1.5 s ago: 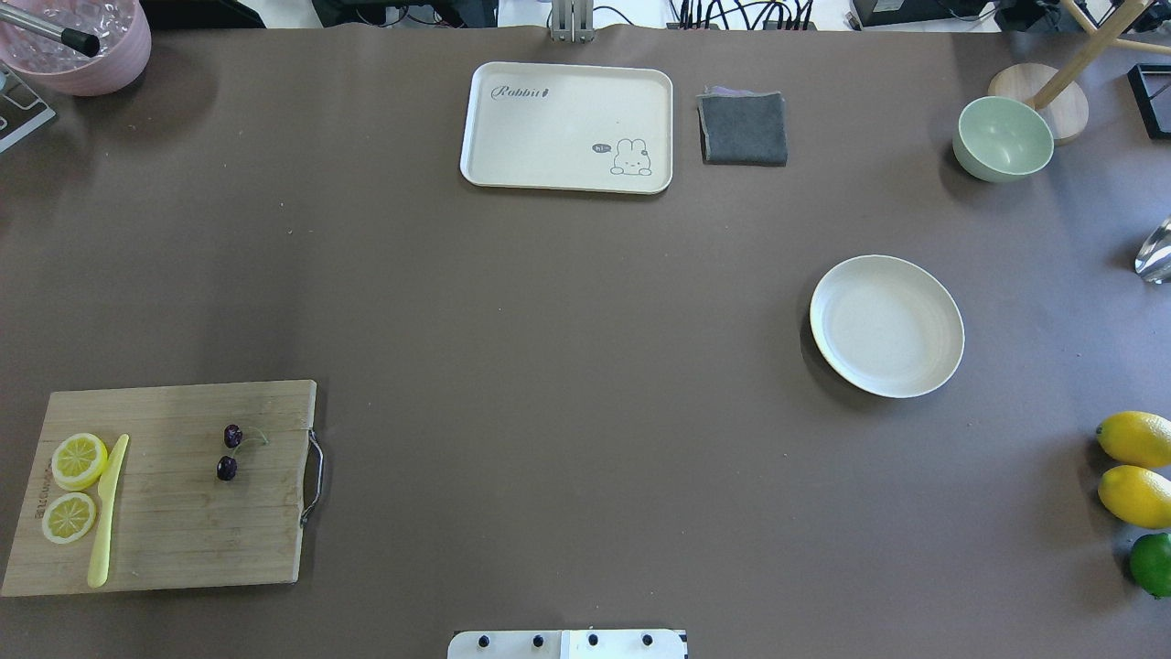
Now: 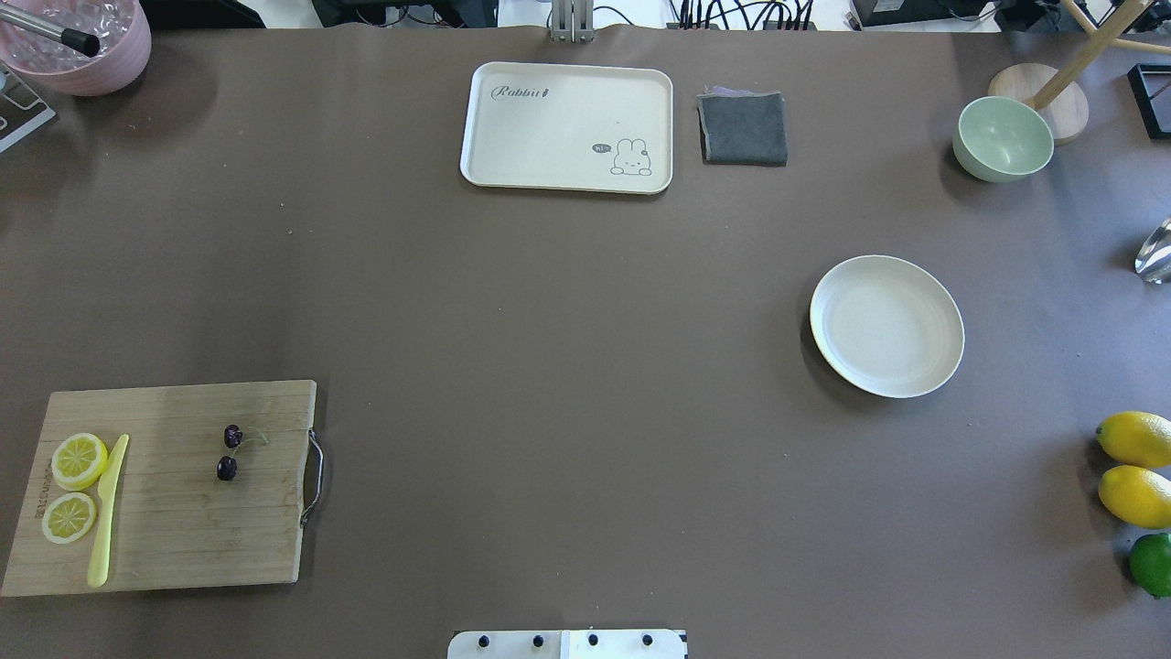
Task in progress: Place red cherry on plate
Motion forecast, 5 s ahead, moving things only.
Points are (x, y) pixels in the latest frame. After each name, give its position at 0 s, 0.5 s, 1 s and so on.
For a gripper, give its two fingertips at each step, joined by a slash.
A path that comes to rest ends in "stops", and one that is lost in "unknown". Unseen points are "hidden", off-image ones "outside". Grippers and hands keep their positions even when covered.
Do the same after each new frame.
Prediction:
round cream plate: (887, 326) (887, 326) (887, 326) (887, 326) (887, 326) (887, 326) (885, 329) (828, 332) (730, 351) (639, 398) (564, 439)
robot's left gripper: outside outside outside outside outside outside outside outside outside (32, 361)/(106, 351) (166, 380)/(232, 369)
robot's right gripper: outside outside (1164, 293)/outside (1045, 268)/(1101, 258) (964, 293)/(1009, 287) (937, 315)/(978, 308) (940, 323)/(951, 321) (916, 314)/(919, 314) (773, 352)/(776, 352) (676, 412)/(680, 412) (641, 438)/(644, 438)

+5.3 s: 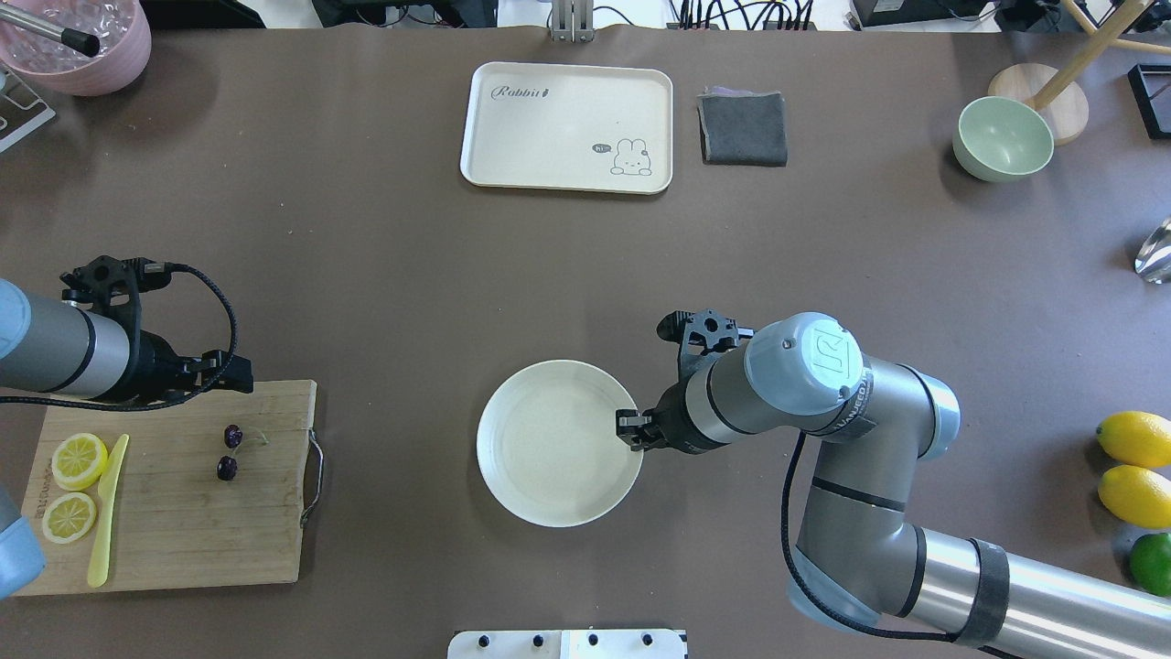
pair of dark red cherries: (231, 450) (231, 450) (229, 449) (228, 448) (275, 434) (385, 414) (498, 430) (541, 429) (551, 425) stops
robot's left gripper: (181, 395)/(244, 386) (193, 426)/(253, 420) (204, 441)/(253, 435) (226, 441)/(240, 439) (274, 423)/(285, 422) (427, 410)/(435, 409) (517, 424)/(525, 423) (541, 422)/(551, 420) (489, 409)/(551, 395) (293, 334)/(368, 335) outside/(72, 274)
robot's right gripper: (636, 443)/(639, 443) (637, 444)/(640, 444) (633, 439)/(644, 440) (616, 422)/(668, 429) (657, 353)/(721, 369) (775, 304)/(837, 316) (855, 306)/(917, 310) (895, 309)/(957, 308) (921, 304)/(984, 303) (1000, 293)/(1062, 288) (1100, 288)/(1162, 278)

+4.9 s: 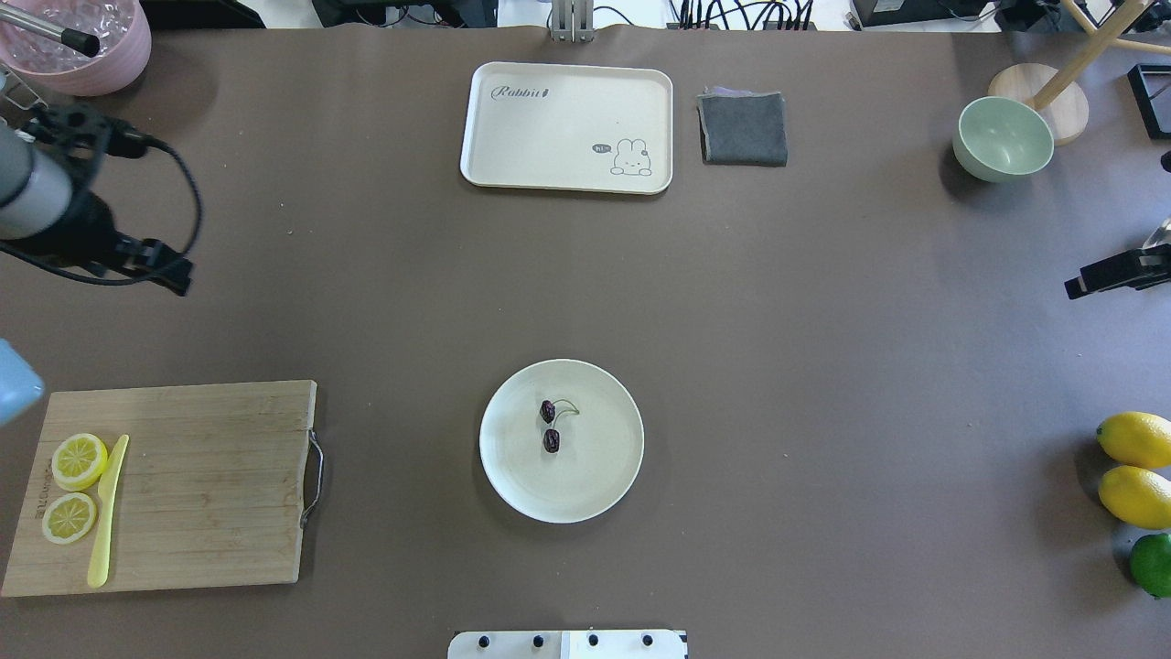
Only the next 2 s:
robot's left gripper: (74, 265)/(150, 285) outside outside outside outside
robot's right gripper: (1077, 290)/(1139, 280) (1166, 282)/outside outside outside outside

